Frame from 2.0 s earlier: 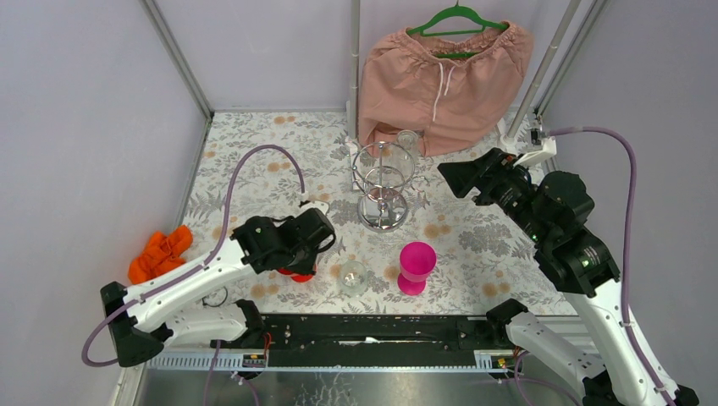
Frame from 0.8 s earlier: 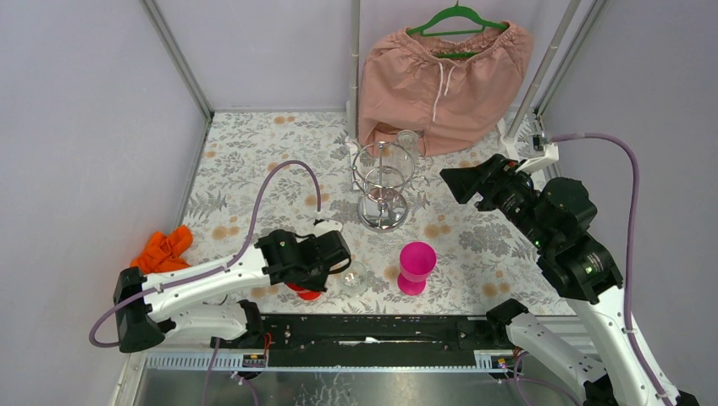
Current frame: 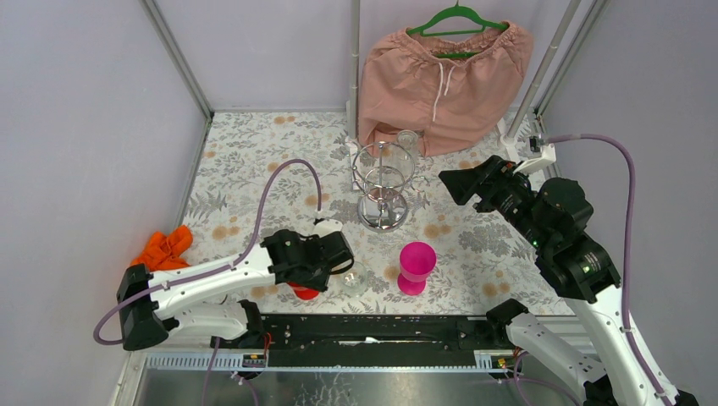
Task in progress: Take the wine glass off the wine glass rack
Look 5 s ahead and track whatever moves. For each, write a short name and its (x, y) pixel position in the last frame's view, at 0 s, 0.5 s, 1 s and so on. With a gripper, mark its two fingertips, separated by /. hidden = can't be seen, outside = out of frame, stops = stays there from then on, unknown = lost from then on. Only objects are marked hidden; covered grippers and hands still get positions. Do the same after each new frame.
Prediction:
robot's left gripper: (314, 284)/(324, 288) (308, 269)/(324, 273) (298, 229)/(319, 231) (314, 177)/(336, 180) (308, 85)/(332, 82) (309, 105)/(321, 98) (313, 137)/(322, 130) (313, 144)/(322, 138) stops
robot's right gripper: (441, 172)/(463, 175) (440, 173)/(462, 176) (426, 169)/(449, 174) (427, 134)/(446, 147) (414, 127)/(427, 139) (410, 127)/(419, 135) stops

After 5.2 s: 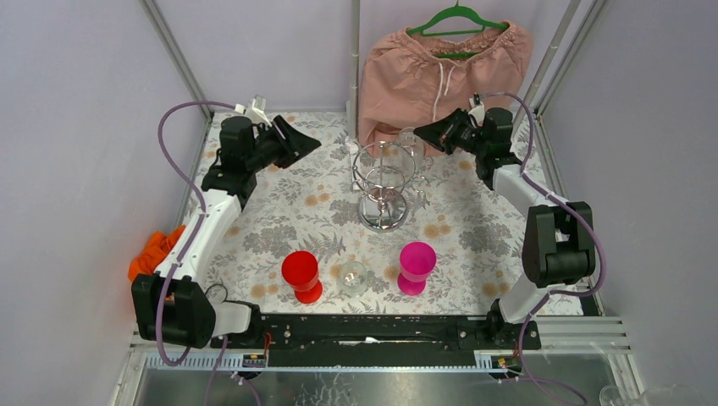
clear wine glass: (408, 150) (410, 145) (424, 141) (445, 136) (458, 129) (455, 125) (423, 119) (384, 117) (361, 116) (344, 125) (326, 138)
robot's left gripper: (313, 148)/(321, 142) (314, 151)/(322, 146) (315, 153)/(322, 147) (315, 153)/(322, 147) (322, 131)/(328, 126) (340, 117)/(335, 114) (347, 116)/(339, 114) (342, 119)/(332, 121) (343, 123)/(333, 125) (331, 137)/(318, 144) (323, 152)/(309, 162)
robot's right gripper: (416, 129)/(416, 130) (419, 122)/(418, 123) (424, 125)/(424, 126) (452, 118)/(452, 119) (476, 105)/(476, 106) (477, 109)/(476, 110) (429, 108)/(429, 109) (397, 97)/(397, 97) (378, 95)/(377, 95) (370, 97)/(369, 98) (348, 130)/(346, 130)

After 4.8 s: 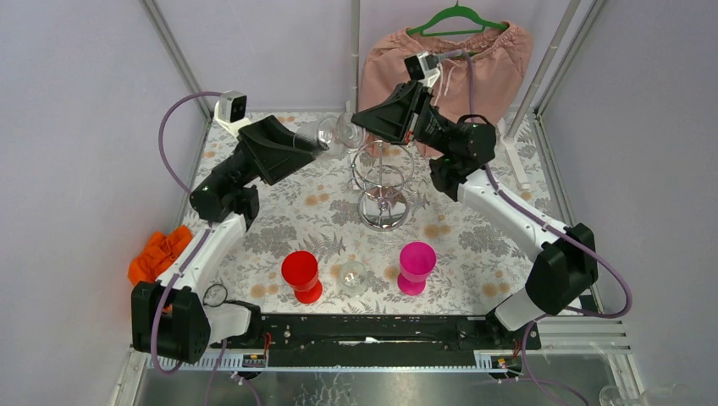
clear wine glass: (331, 135) (319, 142) (308, 150) (301, 152) (295, 152) (313, 139) (338, 122) (422, 132) (479, 182) (487, 224) (480, 240)
robot's left gripper: (326, 146)/(312, 155) (314, 164)/(307, 170) (312, 162)/(308, 166) (308, 164)/(307, 168) (306, 164)/(306, 167) (293, 140)/(294, 143) (338, 124)/(341, 124) (419, 131)/(423, 133) (489, 185)/(493, 188) (492, 230)/(497, 233) (486, 251)/(491, 256)
robot's right gripper: (353, 117)/(352, 117) (345, 137)/(343, 137) (343, 133)/(342, 133) (341, 135)/(337, 135) (341, 143)/(328, 145) (396, 144)/(396, 142) (469, 150)/(483, 153) (513, 153)/(530, 159) (609, 177)/(625, 188) (617, 187)/(635, 200) (611, 189)/(630, 201)

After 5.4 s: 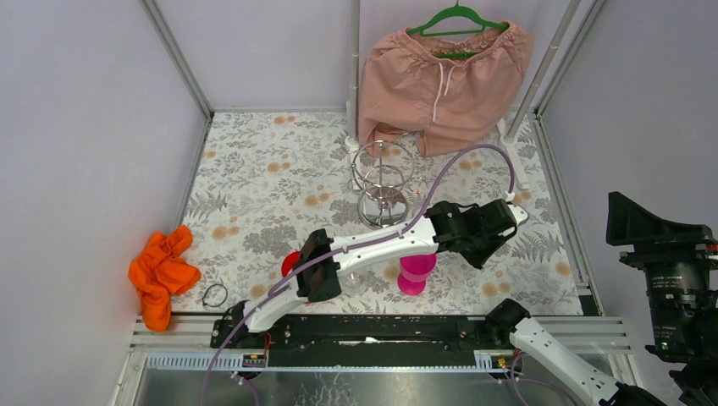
clear wine glass: (475, 252) (472, 257) (467, 264) (462, 269) stops
robot's left gripper: (479, 259)/(483, 263) (472, 263)/(476, 267) (471, 274)/(474, 278) (470, 279)/(474, 283) (469, 279)/(473, 283) (467, 275)/(477, 286) (470, 270)/(482, 282) (477, 242)/(491, 255) (387, 149)/(406, 153) (301, 156)/(318, 152) (265, 168)/(277, 161)
robot's right gripper: (609, 189)/(628, 201) (611, 189)/(630, 202) (613, 191)/(632, 203) (618, 195)/(636, 207) (615, 195)/(634, 207) (614, 195)/(632, 207) (608, 194)/(628, 207) (581, 187)/(607, 201) (513, 171)/(551, 185) (499, 172)/(540, 186) (492, 183)/(533, 196)

